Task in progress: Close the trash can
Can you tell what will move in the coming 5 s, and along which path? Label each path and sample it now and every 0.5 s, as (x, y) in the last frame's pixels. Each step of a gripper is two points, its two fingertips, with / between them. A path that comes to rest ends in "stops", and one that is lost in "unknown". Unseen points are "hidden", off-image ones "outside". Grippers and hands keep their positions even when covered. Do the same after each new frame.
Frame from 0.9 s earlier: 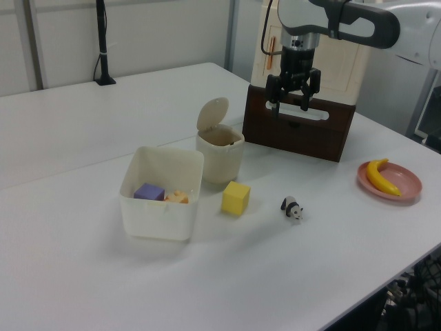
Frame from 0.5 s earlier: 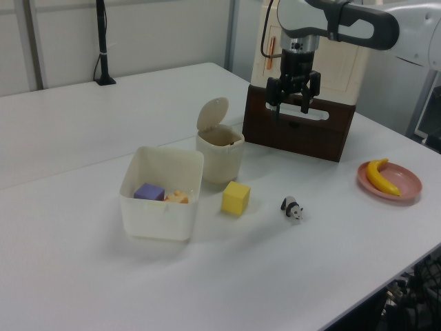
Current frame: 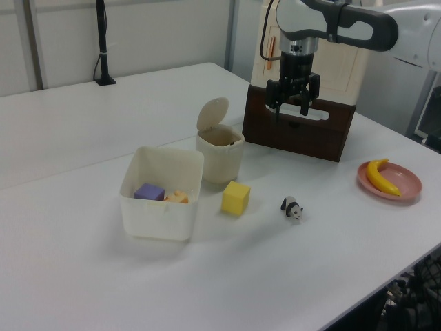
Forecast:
small cream trash can with hinged lid: (219, 146) (219, 146) (219, 146) (219, 146) (219, 146) (218, 145) (220, 150) (222, 155) (222, 155) (227, 155) (232, 154)
gripper: (303, 115)/(276, 120) (302, 119)/(275, 125) (295, 123)/(274, 129) (252, 109)/(252, 109) (219, 87)/(219, 87) (203, 94)/(202, 94) (211, 119)/(210, 119) (214, 136)/(214, 136) (214, 136)/(214, 136) (222, 135)/(222, 135) (231, 134)/(230, 134)

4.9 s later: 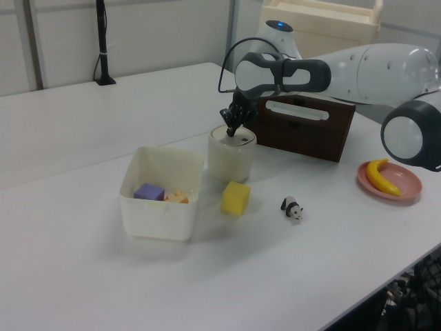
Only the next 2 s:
gripper: (230, 134)/(230, 134) (232, 136)/(231, 136) (235, 131)/(232, 131) (289, 115)/(268, 121) (309, 111)/(285, 119)

